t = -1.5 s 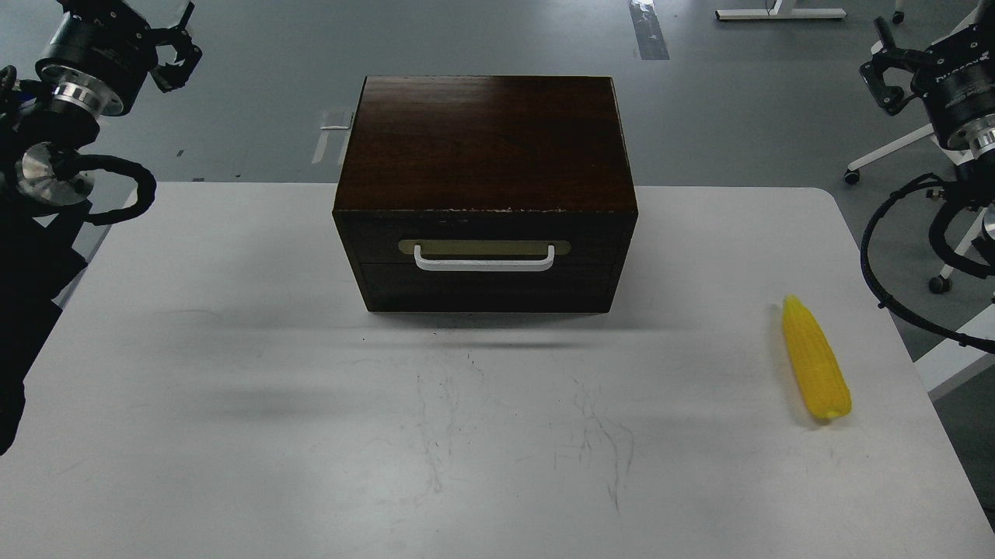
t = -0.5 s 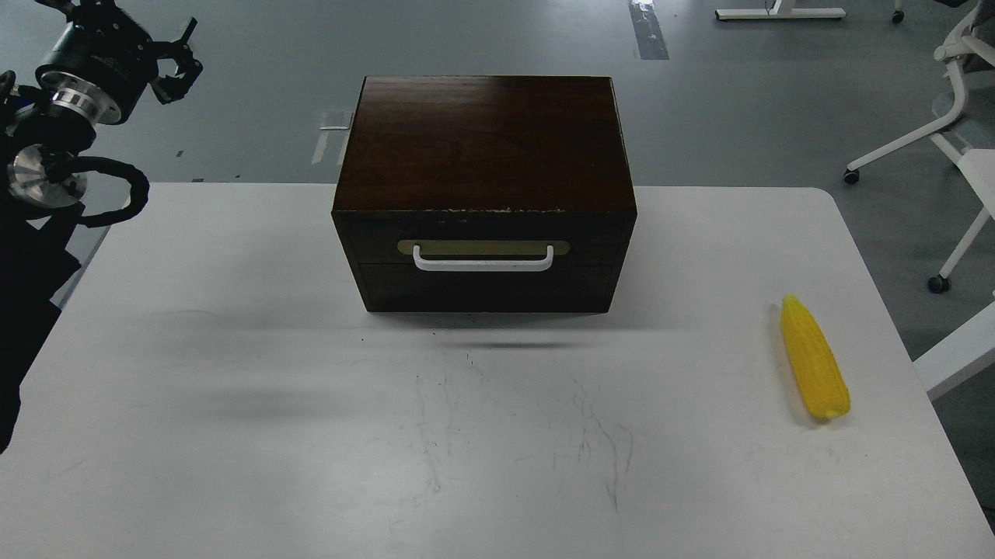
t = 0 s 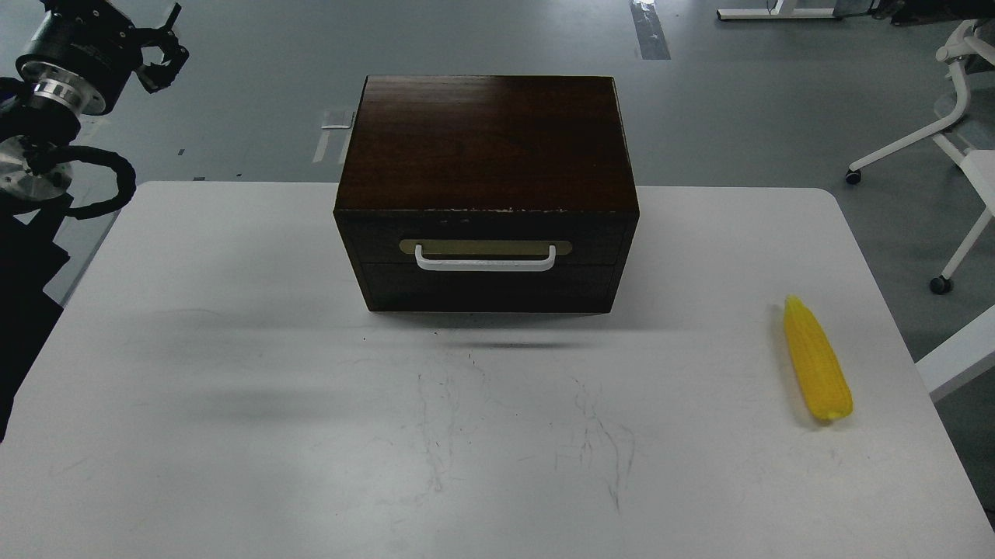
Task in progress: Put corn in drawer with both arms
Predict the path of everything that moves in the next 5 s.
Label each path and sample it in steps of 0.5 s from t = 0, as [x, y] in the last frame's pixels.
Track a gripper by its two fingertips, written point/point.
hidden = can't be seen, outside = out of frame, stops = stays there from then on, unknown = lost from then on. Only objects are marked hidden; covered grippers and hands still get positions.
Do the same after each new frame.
wooden drawer with white handle: [485, 244] [485, 244] [485, 244] [485, 244] [485, 244] [485, 246] [485, 247] [485, 254] [485, 269] [485, 281] [485, 290]
robot's left gripper: outside outside [523, 93]/[489, 106] [567, 265]/[532, 216] [507, 332]/[489, 274] [503, 307]/[487, 246] [479, 325]/[463, 267] [487, 331]/[478, 288] [497, 361]/[491, 314] [498, 383]/[495, 333] [495, 401]/[492, 324]
robot's right gripper: outside/[845, 4] outside outside outside outside outside outside outside outside outside outside

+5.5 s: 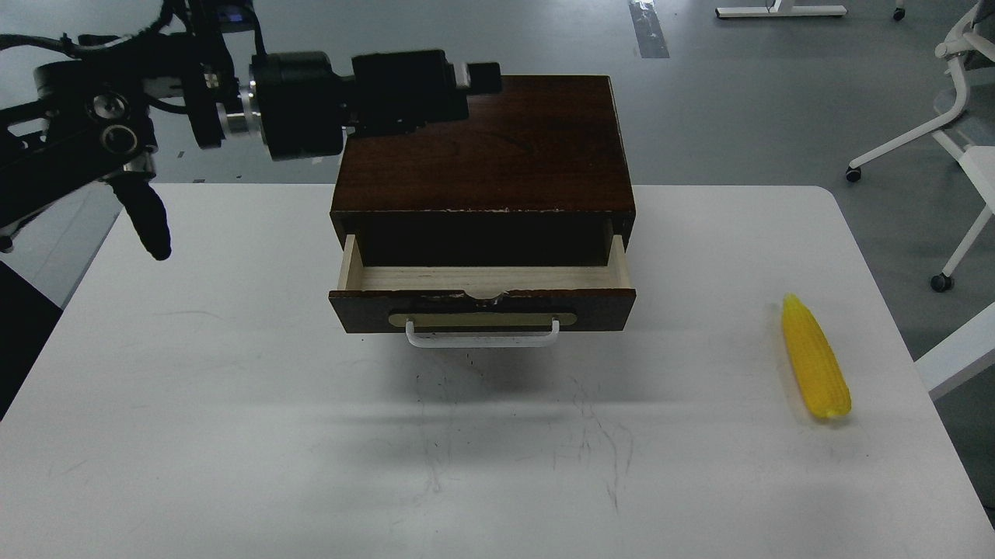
yellow corn cob: [816, 360] [816, 360] [816, 360] [815, 359] [810, 350] [807, 320] [767, 130] [585, 72] [452, 196] [505, 229] [510, 246]
robot's left gripper: [521, 127]/[488, 139] outside outside outside outside outside outside outside outside outside outside
robot's right gripper: outside [818, 214]/[867, 241] [808, 310]/[868, 315] [819, 366]/[884, 365] [796, 358]/[856, 358] [802, 368]/[813, 369] [788, 195]/[801, 196] [578, 102]/[595, 95] [495, 226]/[502, 205] [549, 261]/[556, 220] [552, 273]/[563, 220]

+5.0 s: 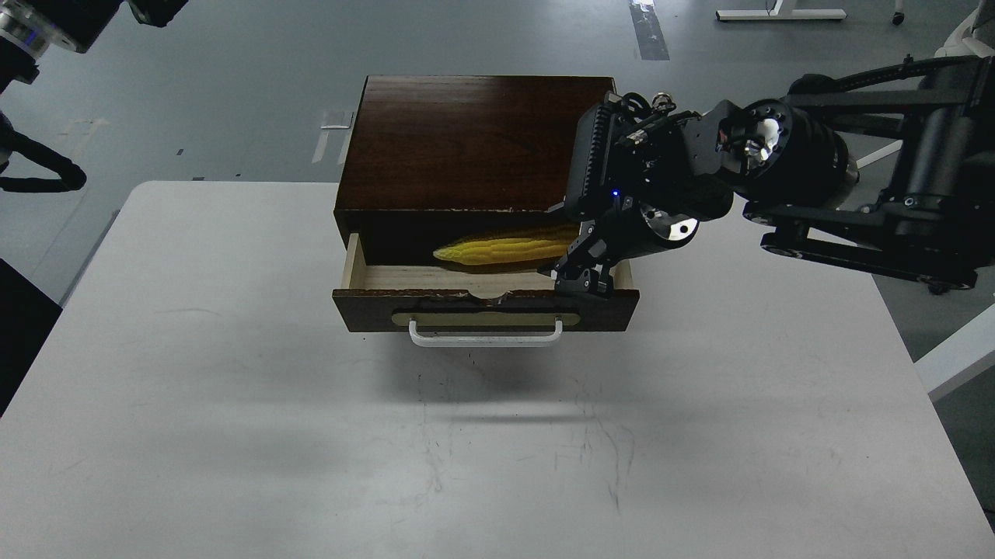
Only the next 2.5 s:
yellow corn cob: [510, 247] [510, 238] [516, 264] [519, 278] stops
robot's left gripper: outside outside outside outside outside outside/[208, 23]
robot's right gripper: [552, 273]/[563, 220] [468, 136]/[517, 77] outside outside outside outside/[865, 24]

